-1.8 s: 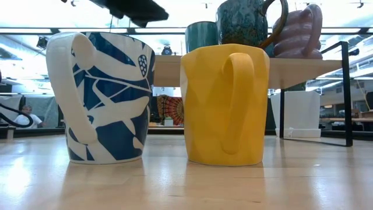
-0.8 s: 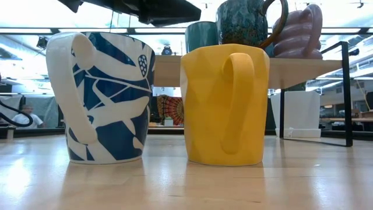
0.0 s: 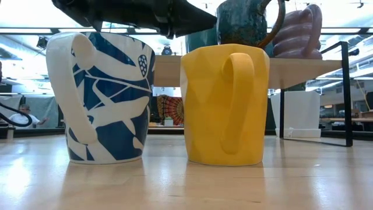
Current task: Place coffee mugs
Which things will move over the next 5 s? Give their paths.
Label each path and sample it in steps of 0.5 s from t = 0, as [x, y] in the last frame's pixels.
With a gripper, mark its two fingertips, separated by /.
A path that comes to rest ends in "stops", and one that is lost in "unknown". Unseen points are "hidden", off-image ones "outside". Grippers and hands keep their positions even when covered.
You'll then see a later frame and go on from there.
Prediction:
blue and white patterned mug: [101, 97] [101, 97] [101, 97] [101, 97] [101, 97] [101, 97] [101, 97] [101, 97] [101, 97] [100, 96] [107, 88]
robot's left gripper: [214, 23]/[216, 20] [215, 23]/[218, 19] [221, 27]/[225, 24] [225, 21]/[229, 17] [226, 23]/[229, 20] [226, 25]/[228, 21] [176, 40]/[167, 36] outside [101, 5]/outside [94, 39]/[52, 24] [84, 79]/[60, 82]

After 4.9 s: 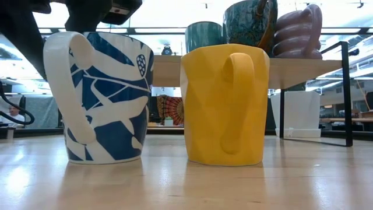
blue and white patterned mug: [100, 96] [134, 54] [168, 11] [183, 20] [192, 25] [195, 25] [196, 28] [198, 28] [202, 27] stops
robot's left gripper: [87, 78]/[55, 81] [75, 41]/[71, 41] outside [169, 15]/[167, 15] [180, 21]/[177, 21] [184, 20]/[182, 19] [189, 18]/[183, 18] [198, 13]/[187, 15] [202, 6]/[189, 9] [204, 6]/[191, 11] [203, 3]/[192, 7]

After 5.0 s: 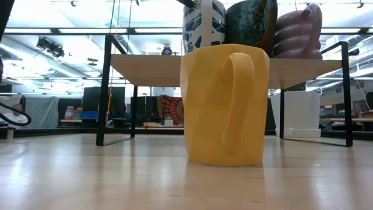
yellow faceted mug: [225, 104] [225, 104] [225, 104] [225, 104] [224, 104] [224, 104] [224, 104] [217, 106] [209, 106] stops
robot's left gripper: [203, 3]/[192, 7] outside outside [210, 28]/[198, 18] [205, 51]/[192, 47] outside [265, 29]/[253, 23] [185, 72]/[166, 74] [116, 84]/[100, 86] [167, 16]/[158, 5] [242, 31]/[241, 24]

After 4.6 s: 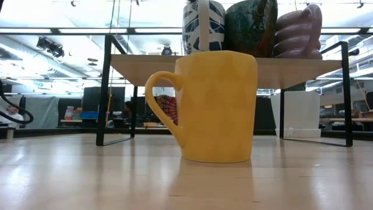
yellow faceted mug: [209, 106] [208, 106] [201, 106] [175, 103] [163, 100] [160, 101] [160, 101] [158, 102] stops
robot's left gripper: [188, 6]/outside [237, 47]/[236, 42] [211, 84]/[206, 84] [141, 83]/[136, 83] [126, 83]/[117, 83] [151, 63]/[107, 60] [177, 43]/[164, 18] [197, 52]/[198, 30] [179, 44]/[177, 30] [179, 62]/[177, 51] [172, 54]/[169, 43]

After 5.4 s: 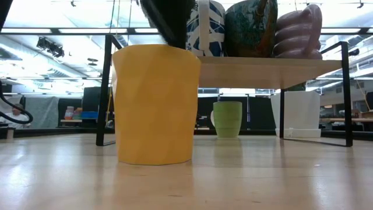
yellow faceted mug: [156, 104] [164, 105] [124, 55] [112, 13] [136, 5] [155, 31] [160, 43] [162, 48] [162, 52] stops
robot's left gripper: [180, 54]/[178, 39] [175, 76]/[172, 72] [94, 26]/[91, 25] outside outside [142, 17]/[141, 17] [150, 32]/[149, 32] [151, 37]/[150, 37] [153, 43]/[150, 41] [158, 33]/[150, 27] outside

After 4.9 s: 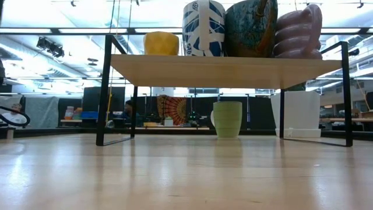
robot's left gripper: outside [144, 4]/outside [137, 17]/[135, 14] [129, 29]/[129, 26] [127, 43]/[126, 40] [124, 53]/[123, 51] [114, 42]/[114, 40] [112, 49]/[112, 46] stops
robot's right gripper: outside outside outside [196, 19]/[197, 20] [216, 55]/[217, 56] [220, 80]/[222, 81] [219, 83]/[225, 87] [217, 89]/[223, 93] [224, 91]/[228, 94] [224, 91]/[227, 94] [221, 93]/[227, 95]

